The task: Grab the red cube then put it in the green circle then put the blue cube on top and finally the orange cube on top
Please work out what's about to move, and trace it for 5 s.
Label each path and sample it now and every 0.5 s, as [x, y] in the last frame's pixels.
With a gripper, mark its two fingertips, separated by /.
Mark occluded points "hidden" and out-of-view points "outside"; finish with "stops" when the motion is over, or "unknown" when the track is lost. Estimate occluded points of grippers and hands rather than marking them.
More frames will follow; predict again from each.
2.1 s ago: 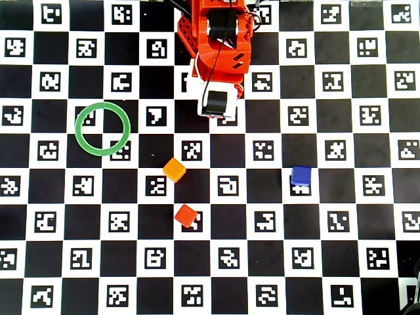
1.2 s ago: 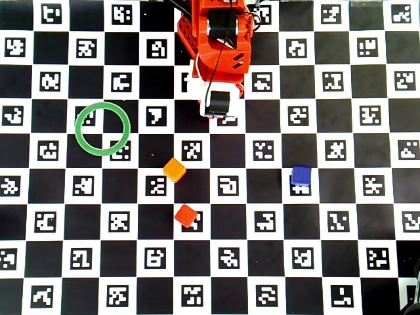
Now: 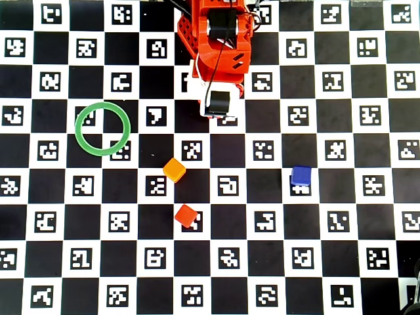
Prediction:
red robot gripper: [217, 110]/[219, 108] [217, 110]/[219, 108] [217, 110]/[219, 108] [217, 111]/[218, 108] [219, 113]/[218, 110] [222, 116]/[218, 113] [229, 130]/[228, 123] [229, 173]/[229, 157] [208, 203]/[214, 179] [181, 227]/[194, 195] [172, 233]/[188, 203]

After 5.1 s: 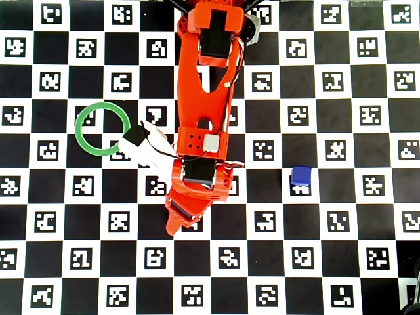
red cube: [186, 216] hidden hidden hidden hidden hidden hidden hidden hidden hidden [112, 119]
red robot gripper: [171, 234]/[187, 204] [170, 238]/[188, 208] [167, 238]/[186, 208] [170, 237]/[186, 208] [177, 228]/[187, 208] [180, 226]/[188, 208] [182, 225]/[189, 207] [182, 217]/[188, 199] [165, 199]/[168, 181] [134, 165]/[135, 146] [114, 134]/[114, 114]

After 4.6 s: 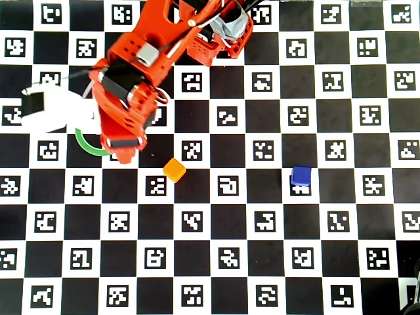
red cube: hidden [112, 119] [102, 121] [101, 122] stops
red robot gripper: [129, 152]/[128, 133] [110, 129]/[110, 110] [99, 132]/[100, 112] [99, 133]/[100, 113] [98, 135]/[101, 114] [99, 137]/[101, 116] [99, 138]/[102, 117] [98, 141]/[101, 115] [99, 151]/[101, 114] [91, 157]/[98, 111] [96, 159]/[105, 110]

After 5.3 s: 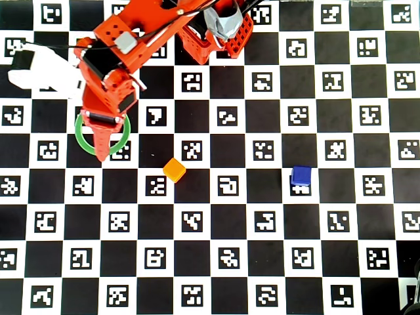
red robot gripper: [102, 160]/[112, 109] [158, 173]/[164, 118] [235, 180]/[235, 127] [293, 190]/[290, 141] [308, 197]/[307, 157] [303, 198]/[304, 162] [302, 200]/[304, 164] [303, 198]/[305, 164] [301, 193]/[304, 165] [300, 185]/[303, 165] [296, 184]/[299, 164]

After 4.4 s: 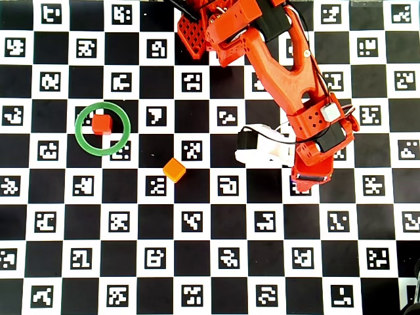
blue cube: [302, 174] [297, 173] [293, 172] hidden hidden hidden hidden [110, 121] [104, 118] [101, 119] [99, 120]
red robot gripper: [301, 185]/[304, 165] [297, 184]/[300, 164] [293, 184]/[295, 163] [282, 184]/[284, 164] [245, 179]/[247, 158] [184, 162]/[187, 142] [133, 142]/[135, 122] [107, 132]/[109, 111] [101, 129]/[102, 109] [98, 130]/[100, 110] [96, 131]/[98, 111]

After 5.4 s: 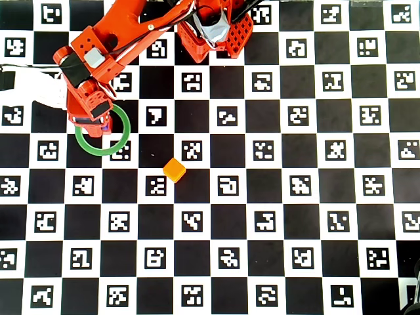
red robot gripper: [96, 131]/[98, 111] [99, 136]/[101, 110] [101, 149]/[101, 110] [101, 153]/[102, 108] [117, 164]/[124, 115] [140, 176]/[153, 128] [158, 182]/[174, 145] [159, 187]/[175, 155] [158, 192]/[175, 160] [161, 190]/[176, 162] [166, 184]/[176, 162]

